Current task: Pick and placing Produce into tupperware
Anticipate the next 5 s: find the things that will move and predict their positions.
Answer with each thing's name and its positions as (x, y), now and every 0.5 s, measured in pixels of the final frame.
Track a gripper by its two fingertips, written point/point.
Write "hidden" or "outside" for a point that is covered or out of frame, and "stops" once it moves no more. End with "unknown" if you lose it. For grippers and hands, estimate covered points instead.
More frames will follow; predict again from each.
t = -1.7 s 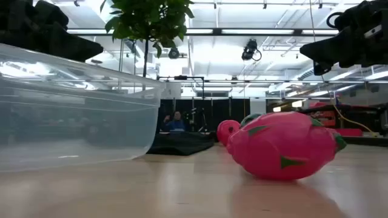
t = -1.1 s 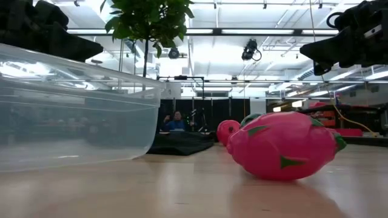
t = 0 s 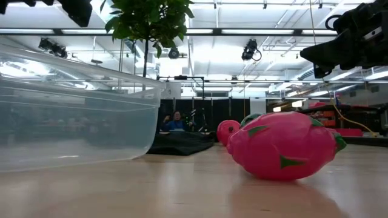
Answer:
robot's left gripper: outside (55, 13)/outside outside outside outside outside outside outside outside outside outside

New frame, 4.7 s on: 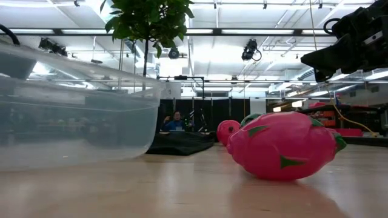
orange toy carrot: hidden hidden hidden hidden hidden (18, 28) (56, 34) (90, 47) (99, 69) (103, 86) (107, 100)
robot's left gripper: outside outside outside outside outside outside (71, 54)/(60, 47) (105, 60)/(97, 53) (106, 83)/(94, 80) (114, 96)/(100, 94) (113, 111)/(97, 112)

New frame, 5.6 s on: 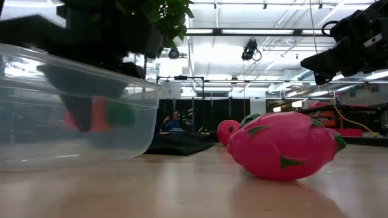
orange toy carrot: (100, 116) (96, 137) (92, 137) stops
robot's left gripper: (108, 122)/(90, 124) (106, 124)/(85, 127) (108, 104)/(87, 103) (134, 19)/(119, 4) outside outside outside (91, 25)/(79, 14) (86, 27)/(85, 26) (90, 30)/(88, 29) (90, 30)/(88, 28)
robot's right gripper: (302, 65)/(300, 67) (302, 65)/(300, 67) (302, 65)/(300, 67) (302, 66)/(300, 67) (302, 66)/(300, 67) (302, 66)/(299, 68) (302, 66)/(300, 68) (302, 66)/(300, 68) (302, 66)/(300, 68) (298, 66)/(294, 72) (284, 38)/(282, 46)

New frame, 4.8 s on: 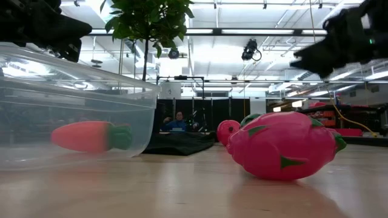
robot's right gripper: (292, 56)/(288, 65) (260, 57)/(264, 60) (241, 89)/(250, 87) (245, 101)/(257, 101) (248, 124)/(260, 122) (249, 132)/(262, 130) (247, 135)/(259, 132) (255, 143)/(267, 140) (254, 143)/(264, 140) (255, 143)/(264, 141) (256, 131)/(265, 131)

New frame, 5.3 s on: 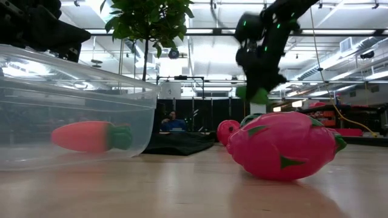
green toy corn cob: (253, 95) (235, 36) (211, 16) (181, 17) (149, 25) (117, 34) (95, 42) (87, 54) (91, 70) (95, 77) (76, 103)
robot's right gripper: (248, 100)/(256, 103) (226, 38)/(231, 50) (203, 15)/(207, 32) outside/(161, 5) (131, 13)/(136, 32) (99, 27)/(106, 48) (81, 35)/(90, 58) (79, 51)/(88, 69) (85, 86)/(93, 97) (85, 89)/(94, 101) (83, 83)/(93, 98)

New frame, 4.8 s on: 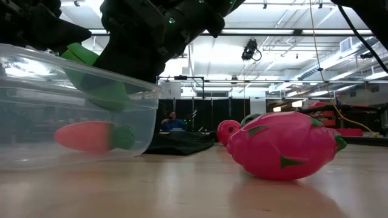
orange toy carrot: (95, 136) (91, 136) (84, 136) stops
green toy corn cob: (96, 78) (55, 130) (50, 133) stops
robot's right gripper: (85, 88)/(95, 101) (82, 80)/(93, 98) (78, 51)/(88, 71) (145, 68)/(147, 75) (182, 6)/(181, 19) (261, 9)/(263, 21) (293, 36)/(289, 46) (278, 60)/(282, 67) (272, 87)/(287, 100) (262, 74)/(276, 88) (274, 81)/(293, 92)

